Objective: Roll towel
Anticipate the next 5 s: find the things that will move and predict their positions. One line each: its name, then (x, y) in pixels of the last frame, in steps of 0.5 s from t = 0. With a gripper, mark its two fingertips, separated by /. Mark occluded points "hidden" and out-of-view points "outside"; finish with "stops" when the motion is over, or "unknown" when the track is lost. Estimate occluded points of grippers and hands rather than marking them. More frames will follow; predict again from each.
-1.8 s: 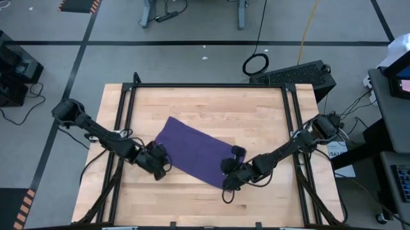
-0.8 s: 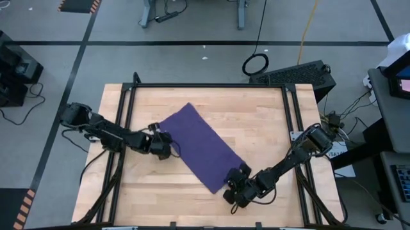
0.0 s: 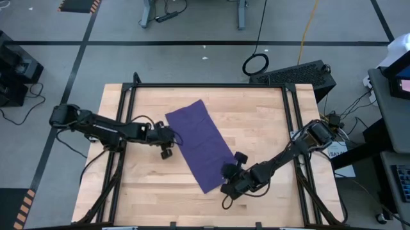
robot's left gripper: (174, 140)/(175, 143) (179, 134)/(180, 136) (182, 129)/(183, 131) (186, 154)/(187, 157) (185, 171)/(185, 174) (183, 188)/(182, 191) (187, 199)/(184, 208) (186, 194)/(184, 202) (184, 191)/(183, 194) (183, 191)/(183, 191) (185, 191)/(185, 191)
robot's right gripper: (222, 169)/(222, 169) (225, 171)/(225, 171) (219, 177)/(219, 177) (223, 179)/(223, 179) (222, 181)/(222, 181) (215, 192)/(215, 192) (220, 204)/(220, 204) (222, 205)/(222, 205) (222, 204)/(222, 204) (213, 205)/(213, 205) (195, 199)/(196, 193)

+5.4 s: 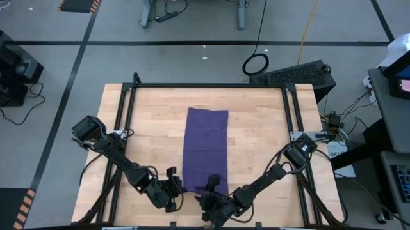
robot's left gripper: (187, 191)/(187, 191) (187, 192)/(187, 192) (182, 190)/(181, 200) (186, 185)/(186, 195) (188, 188)/(188, 190) stops
robot's right gripper: (195, 195)/(196, 187) (194, 188)/(195, 185) (194, 188)/(194, 188) (194, 189)/(194, 189) (194, 189)/(194, 189) (197, 196)/(197, 191) (222, 205)/(224, 197) (228, 205)/(228, 196) (232, 205)/(231, 197) (226, 200)/(226, 191) (225, 197)/(225, 191)

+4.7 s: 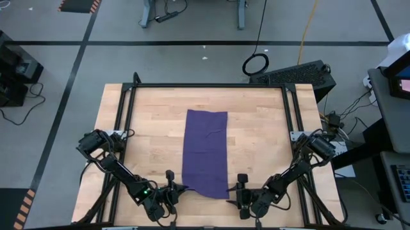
purple towel: (206, 154) (206, 155) (208, 158) (210, 159) (210, 154) (210, 155) (210, 149) (211, 145) stops
robot's left gripper: (189, 187)/(189, 188) (189, 187)/(189, 188) (188, 190)/(188, 190) (187, 192)/(187, 193) (192, 172)/(192, 172) (188, 179)/(188, 180) (191, 153)/(191, 153) (193, 133)/(193, 133) (194, 128)/(195, 129) (194, 124)/(195, 125) (195, 124)/(195, 125)
robot's right gripper: (226, 200)/(226, 191) (225, 195)/(225, 192) (225, 197)/(225, 197) (226, 198)/(226, 198) (227, 177)/(227, 177) (229, 178)/(229, 178) (229, 159)/(229, 159) (231, 139)/(231, 139) (232, 133)/(232, 133) (232, 132)/(232, 132) (232, 130)/(233, 127)

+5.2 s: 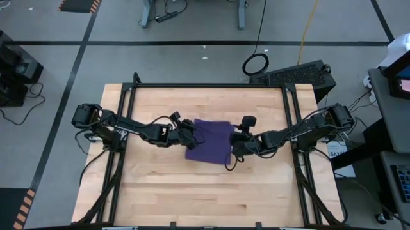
robot's left gripper: (195, 125)/(195, 125) (195, 123)/(195, 124) (196, 126)/(196, 127) (196, 127)/(196, 127) (196, 127)/(196, 127) (196, 127)/(196, 127) (197, 128)/(197, 128) (201, 136)/(201, 137) (198, 145)/(198, 145) (195, 140)/(195, 141) (196, 135)/(196, 135)
robot's right gripper: (232, 130)/(234, 125) (242, 124)/(246, 117) (230, 120)/(232, 114) (228, 124)/(230, 117) (225, 126)/(227, 119) (226, 125)/(226, 123) (230, 127)/(230, 126) (234, 140)/(234, 140) (234, 154)/(234, 154) (236, 155)/(236, 155) (238, 146)/(238, 146)

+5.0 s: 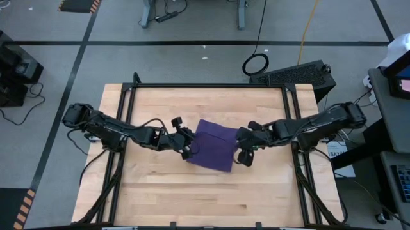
robot's left gripper: (196, 135)/(196, 135) (198, 135)/(198, 136) (198, 131)/(198, 132) (199, 132)/(199, 132) (199, 130)/(199, 131) (199, 129)/(199, 129) (201, 128)/(201, 129) stops
robot's right gripper: (238, 146)/(238, 146) (238, 144)/(238, 144) (239, 143)/(239, 143) (241, 141)/(241, 141) (241, 141)/(241, 141) (240, 141)/(241, 139) (240, 139)/(242, 136) (234, 135)/(236, 132) stops

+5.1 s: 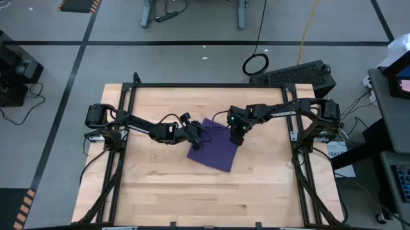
robot's right gripper: (235, 133)/(235, 133) (239, 134)/(239, 134) (238, 135)/(238, 134) (236, 137)/(238, 133) (238, 136)/(238, 136) (239, 136)/(239, 136) (245, 135)/(245, 135) (240, 133)/(242, 131) stops

